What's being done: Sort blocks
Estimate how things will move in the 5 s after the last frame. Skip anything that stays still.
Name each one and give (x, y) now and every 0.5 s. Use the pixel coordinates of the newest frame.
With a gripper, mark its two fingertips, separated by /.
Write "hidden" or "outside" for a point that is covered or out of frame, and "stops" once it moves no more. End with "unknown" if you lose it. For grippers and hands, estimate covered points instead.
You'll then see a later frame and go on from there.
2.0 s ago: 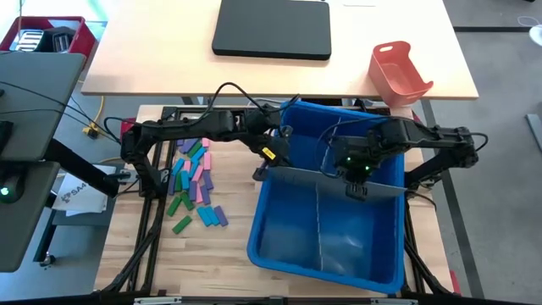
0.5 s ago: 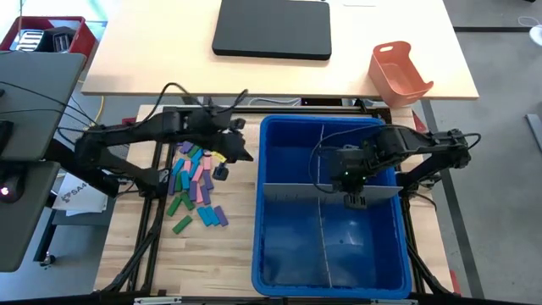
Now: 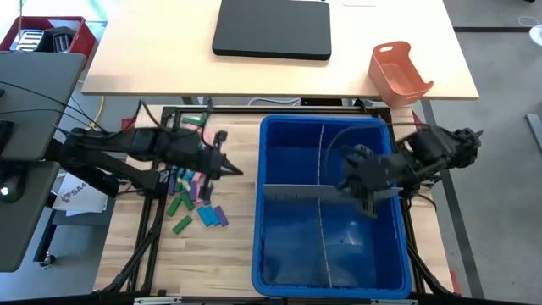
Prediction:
blue plastic bin: (329, 204) (329, 204) (329, 204) (329, 204) (329, 204) (329, 204) (329, 205) (329, 207) (329, 207) (328, 209) (322, 216)
grey slotted divider: (330, 193) (330, 193) (329, 194) (328, 194) (328, 195) (328, 195) (328, 197) (328, 197) (328, 197) (329, 198) (329, 206)
robot's left gripper: (244, 175)/(244, 175) (266, 208)/(266, 208) (276, 214)/(276, 214) (279, 212)/(279, 212) (287, 202)/(287, 202) (286, 189)/(286, 189) (285, 187)/(285, 187) (282, 185)/(281, 189) (295, 188)/(290, 200) (292, 195)/(292, 196) (290, 194)/(290, 195)
robot's right gripper: (339, 197)/(339, 191) (317, 231)/(317, 228) (330, 224)/(330, 224) (337, 227)/(337, 227) (329, 195)/(329, 195) (336, 183)/(336, 183) (336, 179)/(336, 179) (335, 185)/(335, 185) (338, 192)/(338, 192) stops

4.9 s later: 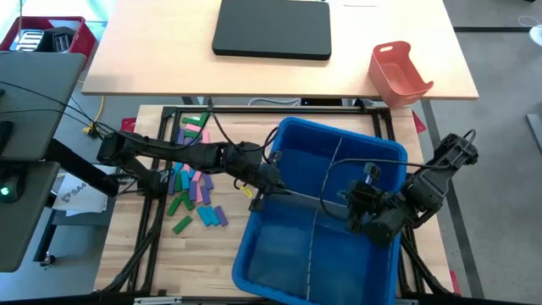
grey slotted divider: (329, 206) (329, 206) (329, 206) (328, 207) (325, 208) (323, 210) (324, 212) stops
robot's left gripper: (290, 194)/(290, 195) (292, 195)/(292, 195) (291, 197)/(291, 198) (291, 198)/(291, 198) (284, 194)/(284, 195) (282, 203)/(282, 204) (285, 205)/(285, 205) (286, 207)/(286, 208) (285, 190)/(282, 201) (288, 193)/(285, 204) (288, 199)/(286, 204)
robot's right gripper: (337, 193)/(337, 193) (321, 228)/(321, 228) (319, 242)/(319, 242) (326, 229)/(326, 229) (325, 227)/(325, 227) (325, 225)/(325, 225) (325, 225)/(325, 225) (325, 224)/(325, 224) (331, 220)/(332, 216) (336, 215)/(338, 209) (337, 221)/(337, 221)

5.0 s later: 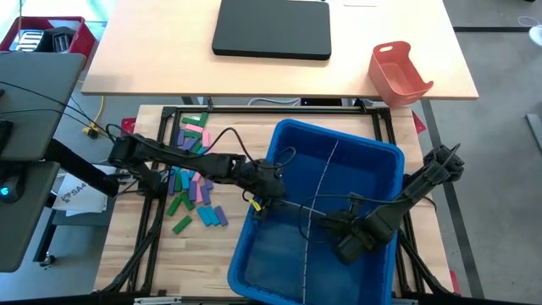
robot's left gripper: (288, 199)/(286, 204) (283, 188)/(282, 195) (270, 167)/(270, 174) (264, 169)/(263, 176) (265, 169)/(265, 176) (265, 171)/(265, 178) (264, 172)/(264, 178) (264, 172)/(264, 178) (264, 171)/(263, 178) (264, 171)/(264, 178) (262, 166)/(261, 173)
robot's right gripper: (337, 221)/(337, 221) (339, 212)/(343, 204) (303, 185)/(303, 184) (325, 197)/(325, 197) (310, 183)/(310, 183) (306, 198)/(306, 198) (317, 209)/(317, 209) (305, 188)/(305, 188) (299, 239)/(299, 239) (317, 230)/(317, 230) (306, 205)/(306, 205)

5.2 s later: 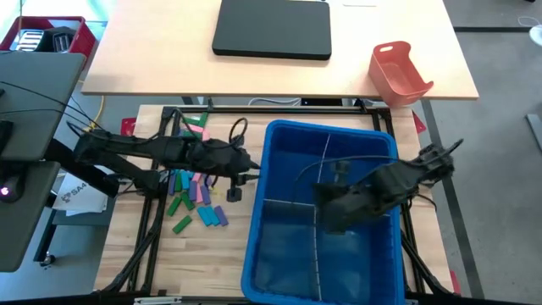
blue plastic bin: (322, 214) (322, 214) (322, 214) (320, 213) (309, 208) (307, 207) (307, 207) (306, 204) (304, 189) (303, 181) (302, 176)
grey slotted divider: (325, 213) (325, 213) (325, 213) (323, 211) (313, 202) (311, 201) (311, 201) (310, 198) (306, 185) (304, 177) (303, 173)
robot's left gripper: (262, 168)/(262, 175) (268, 151)/(272, 163) (263, 142)/(270, 155) (267, 138)/(272, 150) (277, 103)/(280, 112) (262, 112)/(263, 119) (224, 159)/(226, 164) (225, 163)/(229, 169) (219, 150)/(226, 160) (201, 154)/(210, 161) (187, 170)/(200, 173)
robot's right gripper: (319, 195)/(319, 195) (333, 193)/(337, 181) (331, 175)/(337, 161) (330, 158)/(334, 147) (315, 158)/(319, 147) (311, 124)/(316, 114) (312, 117)/(318, 104) (315, 120)/(318, 113) (327, 108)/(330, 104) (338, 104)/(342, 101) (337, 104)/(341, 101)

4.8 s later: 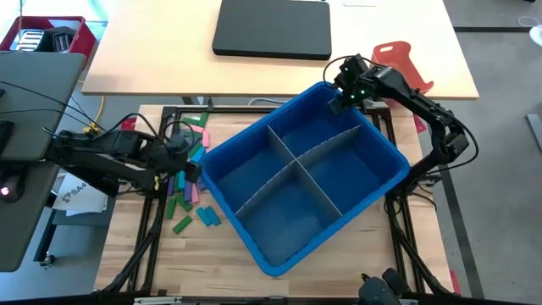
blue plastic bin: (302, 176) (302, 176) (302, 172) (302, 152) (304, 129) (298, 122) stops
grey slotted divider: (303, 173) (303, 173) (304, 169) (302, 151) (302, 128) (297, 121) stops
robot's left gripper: (188, 165)/(200, 171) (201, 174)/(214, 175) (213, 171)/(221, 171) (211, 129)/(218, 131) (224, 84)/(231, 86) (228, 74)/(234, 76) (216, 58)/(227, 62) (211, 86)/(218, 99) (212, 172)/(211, 187) (209, 222)/(206, 237) (217, 215)/(211, 228)
robot's right gripper: (337, 104)/(341, 101) (336, 103)/(340, 100) (338, 103)/(342, 100) (355, 93)/(360, 91) (365, 88)/(371, 87) (362, 93)/(368, 92) (366, 80)/(378, 77) (344, 91)/(355, 83) (294, 192)/(298, 176) (282, 210)/(285, 194) (281, 211)/(285, 196)

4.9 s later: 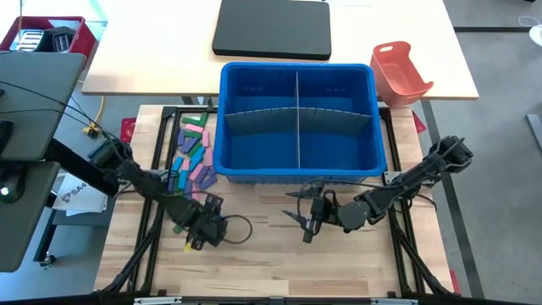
light blue block: hidden hidden hidden hidden (250, 209) (254, 203) (255, 203) (257, 198) (268, 185) (316, 130) (332, 141)
robot's left gripper: (217, 216)/(211, 229) (222, 214)/(218, 223) (231, 216)/(229, 221) (254, 213)/(253, 220) (251, 206)/(250, 215) (257, 200)/(256, 208) (257, 201)/(257, 209) (257, 201)/(257, 210) (247, 180)/(248, 196) (241, 180)/(243, 195) (246, 188)/(247, 203)
robot's right gripper: (281, 211)/(285, 195) (281, 212)/(285, 196) (282, 212)/(285, 196) (279, 226)/(279, 209) (269, 226)/(270, 207) (255, 217)/(257, 199) (253, 208)/(255, 194) (252, 207)/(253, 200) (267, 188)/(269, 181) (323, 133)/(327, 130) (329, 143)/(334, 141)

